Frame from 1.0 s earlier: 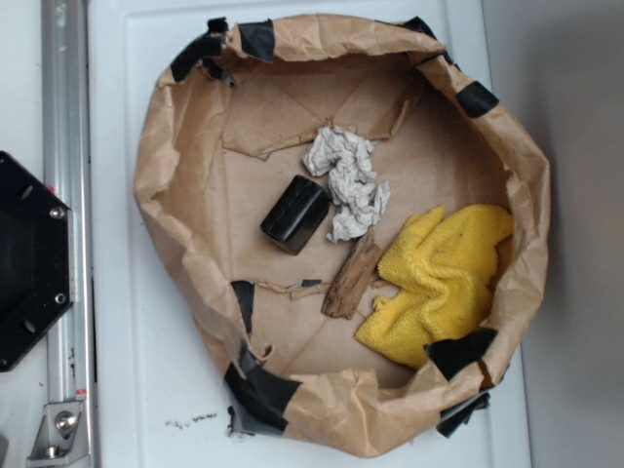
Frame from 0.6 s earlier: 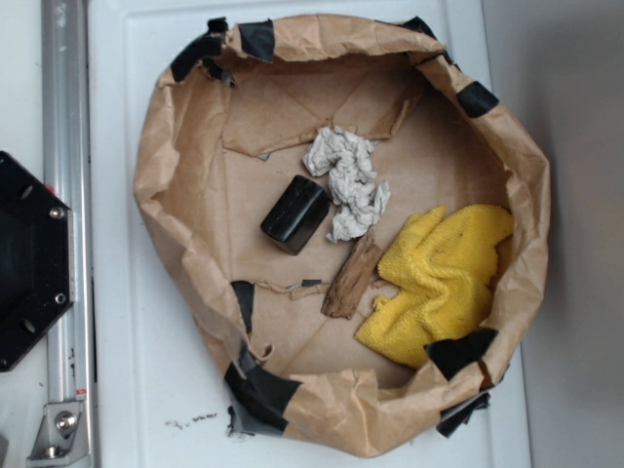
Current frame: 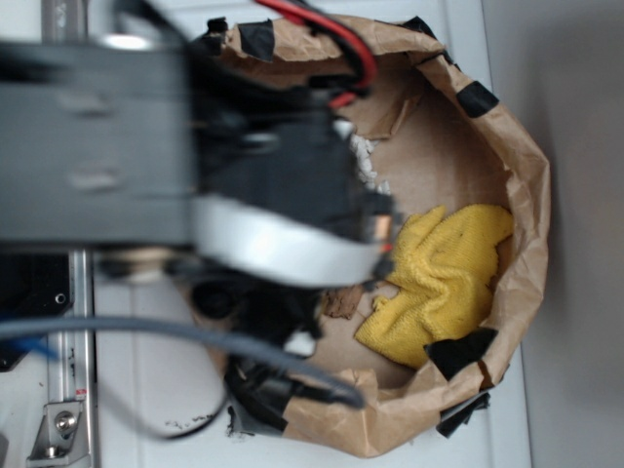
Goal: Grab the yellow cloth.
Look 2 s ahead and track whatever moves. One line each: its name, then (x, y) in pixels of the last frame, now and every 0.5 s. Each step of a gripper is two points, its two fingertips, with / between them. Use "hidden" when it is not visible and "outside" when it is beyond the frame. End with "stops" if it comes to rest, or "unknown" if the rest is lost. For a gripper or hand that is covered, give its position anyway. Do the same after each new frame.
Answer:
yellow cloth: (437, 283) (437, 283) (441, 296) (440, 280) (437, 263)
black robot gripper: (343, 131)/(301, 343) (408, 176)/(365, 346) (445, 246)/(417, 349) (432, 276)/(425, 300) (420, 247)/(413, 272)

